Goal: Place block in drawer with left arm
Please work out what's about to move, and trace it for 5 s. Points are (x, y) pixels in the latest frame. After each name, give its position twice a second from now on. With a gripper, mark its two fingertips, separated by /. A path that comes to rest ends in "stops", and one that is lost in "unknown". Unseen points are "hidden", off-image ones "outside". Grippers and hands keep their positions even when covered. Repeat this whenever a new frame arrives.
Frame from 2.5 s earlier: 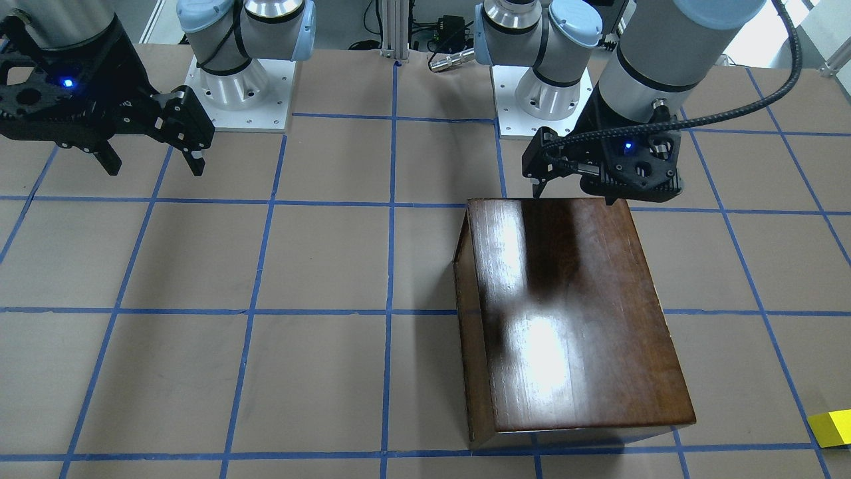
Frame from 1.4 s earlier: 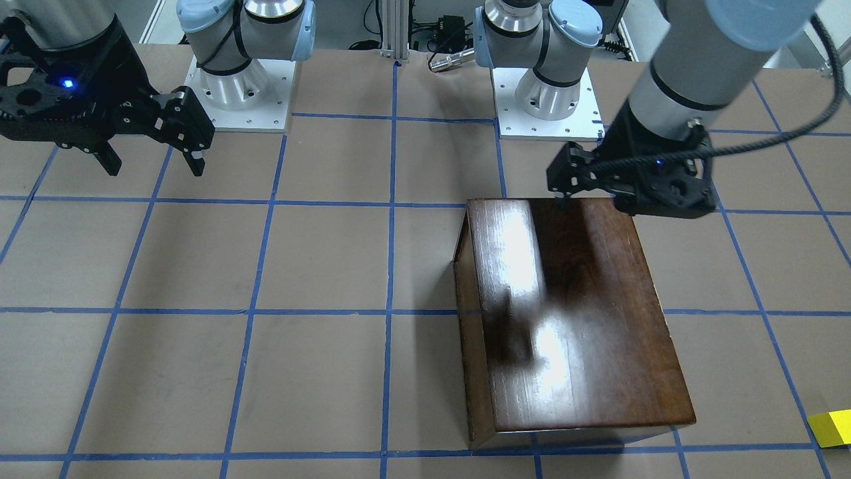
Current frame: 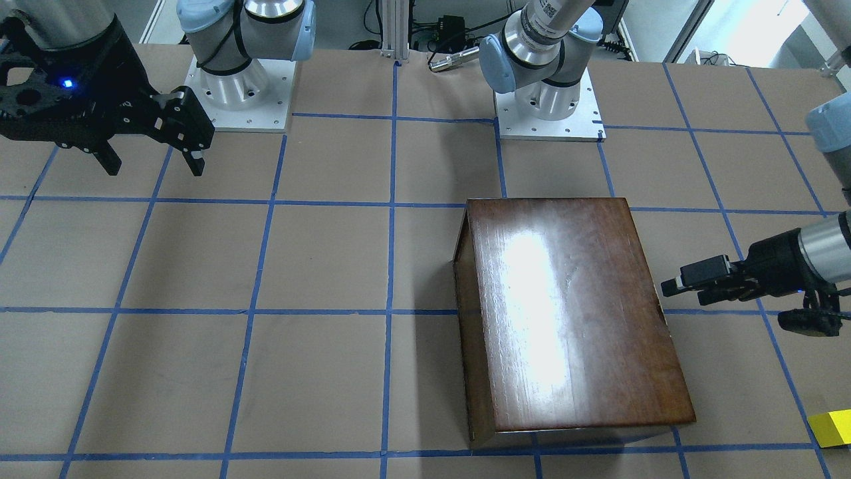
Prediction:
robot's left gripper: (696, 298)/(662, 290) (693, 305)/(661, 298) (688, 305)/(657, 299) (681, 305)/(650, 299) (677, 305)/(647, 299) (673, 307)/(643, 301) (669, 309)/(639, 303) (672, 311)/(642, 304) (678, 311)/(646, 305) (683, 309)/(650, 303) (688, 307)/(655, 301)

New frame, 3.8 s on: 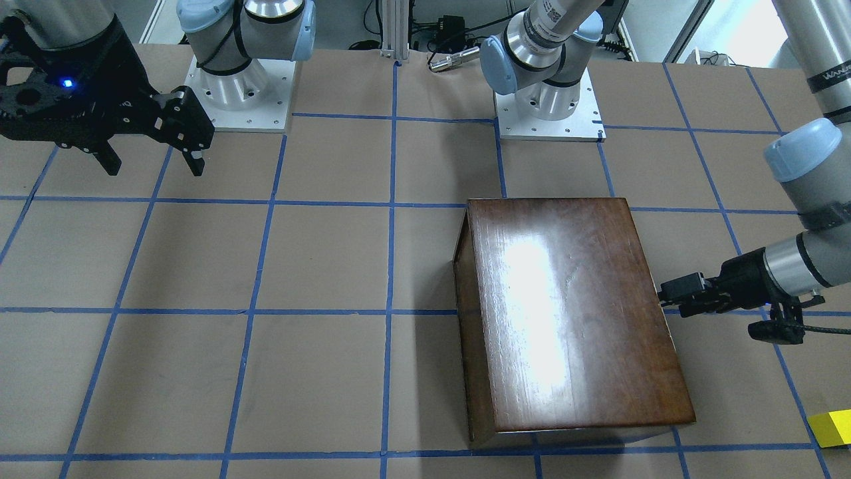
wooden drawer with pale interior: hidden hidden hidden (589, 315) (600, 315) (612, 315) (622, 315) (631, 315) (640, 315) stops
robot's left gripper: (677, 312)/(645, 305) (680, 310)/(648, 304) (686, 308)/(653, 302) (693, 307)/(660, 301) (710, 304)/(677, 300) (719, 303)/(686, 299) (732, 301)/(699, 298) (742, 297)/(709, 295) (747, 296)/(714, 294) (755, 296)/(722, 295) (774, 297)/(739, 295)

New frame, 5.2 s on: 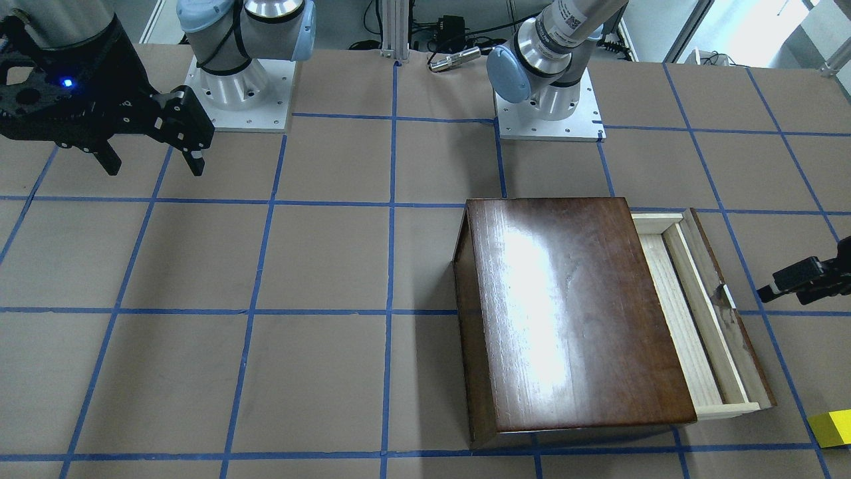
robot's left gripper: (793, 300)/(757, 297) (848, 316)/(802, 309) outside/(825, 327) outside/(834, 344) outside/(843, 360) outside/(843, 378) outside/(838, 391) outside/(829, 397) outside/(825, 400) (848, 447)/(826, 407) (846, 443)/(830, 413)

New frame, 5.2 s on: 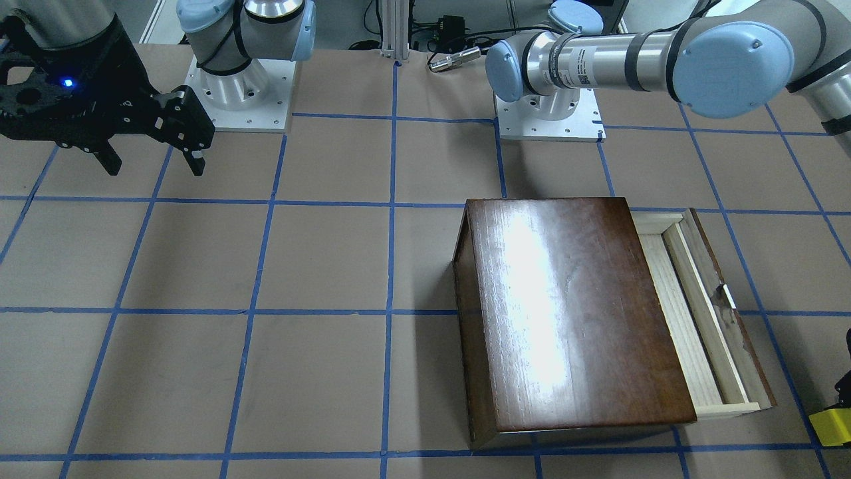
yellow block: (835, 426) (828, 390) (820, 355) (813, 320) (739, 301) (712, 298) (699, 297) (689, 297) (683, 297) stops
robot's left gripper: (847, 443)/(831, 413) outside/(848, 398) outside (822, 341)/(809, 305) (740, 319)/(730, 285) (709, 308)/(699, 276) (700, 313)/(690, 282) (694, 317)/(684, 286) (691, 322)/(679, 283) (706, 324)/(687, 272) (712, 300)/(683, 246)

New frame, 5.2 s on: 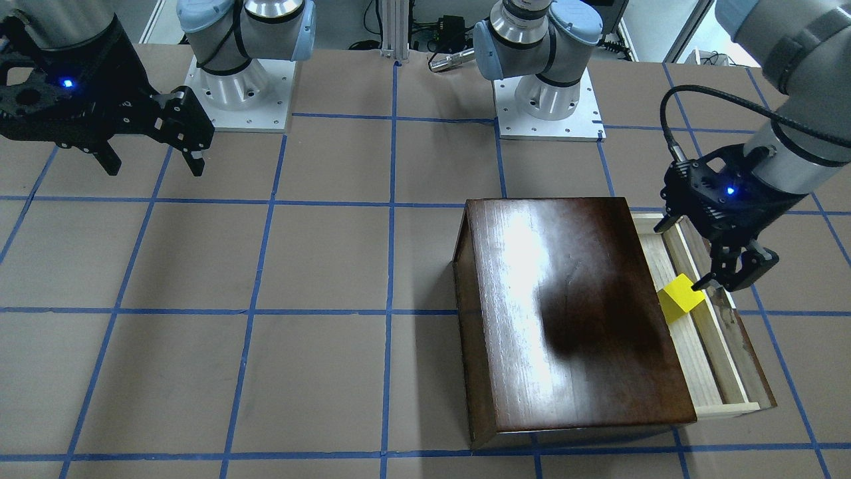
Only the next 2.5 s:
robot's left gripper: (693, 287)/(658, 234) (624, 257)/(575, 212) (611, 242)/(550, 211) (627, 218)/(559, 201) (619, 205)/(554, 191) (617, 201)/(552, 187)

